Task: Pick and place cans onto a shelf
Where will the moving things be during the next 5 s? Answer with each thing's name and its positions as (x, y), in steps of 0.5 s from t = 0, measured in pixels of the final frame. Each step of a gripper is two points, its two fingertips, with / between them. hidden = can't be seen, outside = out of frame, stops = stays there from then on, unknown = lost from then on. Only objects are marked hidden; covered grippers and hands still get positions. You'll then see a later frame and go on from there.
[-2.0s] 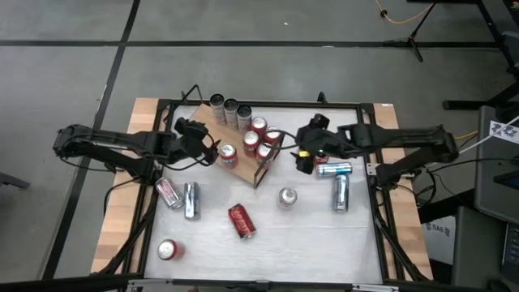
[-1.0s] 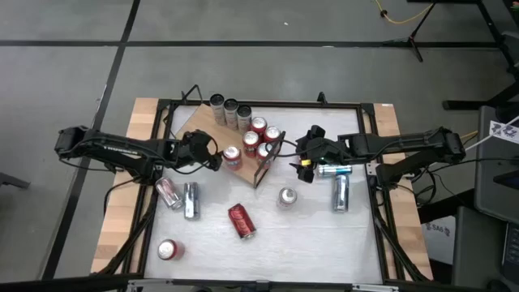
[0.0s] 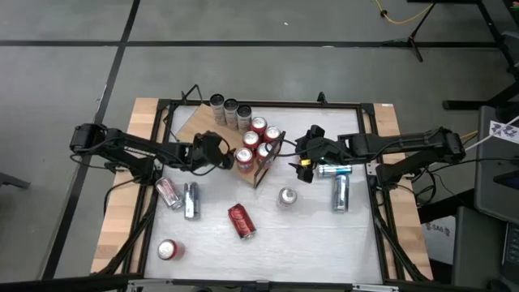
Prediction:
robot's left gripper: (221, 138)/(236, 149) (229, 143)/(243, 154) (233, 144)/(246, 156) (234, 147)/(246, 159) (233, 145)/(244, 158) (231, 146)/(238, 162) (225, 165)/(232, 174) (183, 180)/(201, 184) (177, 187)/(197, 190) (162, 196)/(184, 199) (161, 195)/(183, 195)

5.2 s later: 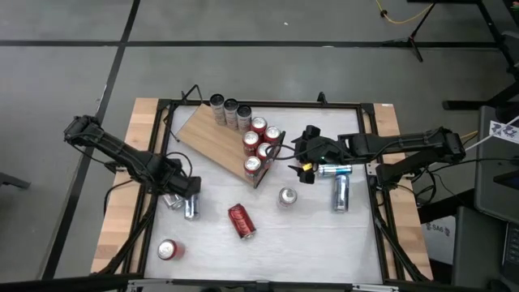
slim silver and blue can: (191, 200) (191, 200) (191, 200) (197, 203) (204, 204) (212, 204) (223, 203) (228, 196) (233, 183) (247, 187) (257, 200)
robot's left gripper: (172, 192)/(193, 191) (179, 189)/(199, 190) (184, 191)/(204, 193) (194, 192)/(212, 194) (199, 193)/(211, 194) (217, 192)/(226, 196) (232, 191)/(239, 196) (239, 182)/(246, 189) (240, 172)/(246, 180) (256, 177)/(259, 189) (268, 198)/(265, 211)
robot's right gripper: (288, 165)/(292, 143) (287, 165)/(291, 142) (287, 165)/(291, 143) (288, 165)/(291, 143) (288, 165)/(291, 143) (288, 169)/(289, 146) (289, 182)/(287, 159) (289, 182)/(287, 159) (289, 182)/(287, 159) (289, 182)/(287, 159) (285, 187)/(281, 164)

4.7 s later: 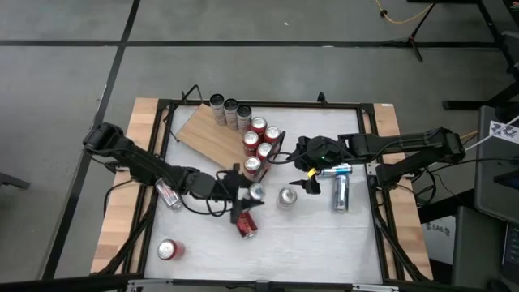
slim silver and blue can: (255, 195) (259, 204) (259, 203) (262, 204) (263, 206) (263, 207) (263, 207) (263, 207) (265, 207) (270, 209) (272, 210)
red cola can: (245, 221) (241, 223) (238, 224) (236, 225) (231, 229) (220, 233) (208, 240) (195, 248) stops
robot's left gripper: (263, 187)/(264, 200) (268, 199)/(265, 211) (269, 198)/(265, 210) (270, 199)/(266, 211) (271, 206)/(266, 217) (271, 206)/(267, 217) (272, 205)/(267, 216) (273, 200)/(269, 213) (272, 200)/(269, 213) (269, 202)/(265, 216) (256, 213)/(253, 226)
robot's right gripper: (289, 184)/(287, 161) (285, 199)/(276, 175) (282, 210)/(271, 184) (270, 215)/(258, 190) (269, 219)/(256, 197) (266, 220)/(253, 199) (263, 216)/(254, 202) (263, 215)/(255, 203) (266, 215)/(258, 203) (275, 216)/(267, 204) (275, 216)/(268, 204)

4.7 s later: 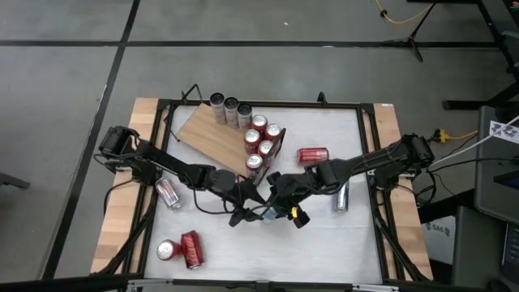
robot's left gripper: (267, 206)/(263, 219) (250, 216)/(247, 229) (249, 217)/(248, 229) (252, 206)/(253, 219) (253, 203)/(255, 215) (253, 202)/(255, 216) (254, 202)/(255, 216) (258, 203)/(259, 217) (262, 198)/(263, 212) (266, 193)/(266, 210) (265, 199)/(266, 215)
robot's right gripper: (275, 216)/(268, 204) (277, 216)/(270, 203) (275, 212)/(270, 199) (272, 215)/(268, 202) (271, 214)/(267, 202) (270, 214)/(266, 202) (271, 218)/(264, 198) (271, 217)/(264, 196) (283, 210)/(276, 189) (292, 203)/(287, 181) (289, 205)/(285, 183)

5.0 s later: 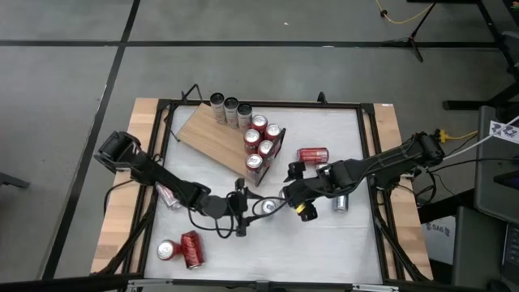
slim silver and blue can: (268, 211) (268, 211) (268, 211) (269, 211) (270, 212) (270, 212) (270, 211) (269, 206) (258, 190) (235, 159) (229, 148)
robot's left gripper: (265, 199)/(266, 215) (266, 199)/(267, 215) (267, 201)/(268, 216) (269, 200)/(270, 216) (271, 203)/(271, 219) (271, 204)/(271, 217) (271, 204)/(272, 216) (271, 199)/(272, 211) (259, 182)/(261, 195) (232, 150)/(236, 163) (221, 134)/(226, 145)
robot's right gripper: (289, 205)/(285, 183) (289, 205)/(284, 183) (289, 205)/(284, 183) (289, 205)/(284, 183) (289, 205)/(284, 183) (289, 205)/(284, 183) (289, 205)/(284, 183) (290, 204)/(285, 182) (297, 198)/(293, 175) stops

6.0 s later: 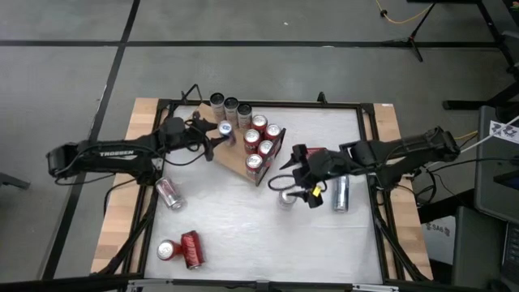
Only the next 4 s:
robot's left gripper: (224, 126)/(228, 136) (230, 127)/(233, 136) (230, 129)/(234, 139) (230, 128)/(234, 138) (230, 127)/(234, 138) (230, 125)/(235, 139) (223, 115)/(231, 129) (225, 117)/(231, 131) (209, 105)/(218, 116)
robot's right gripper: (287, 194)/(280, 170) (284, 182)/(279, 159) (279, 181)/(274, 159) (271, 167)/(268, 144) (266, 155)/(265, 132) (263, 150)/(262, 127) (261, 142)/(262, 119) (261, 142)/(262, 118) (257, 138)/(260, 116)

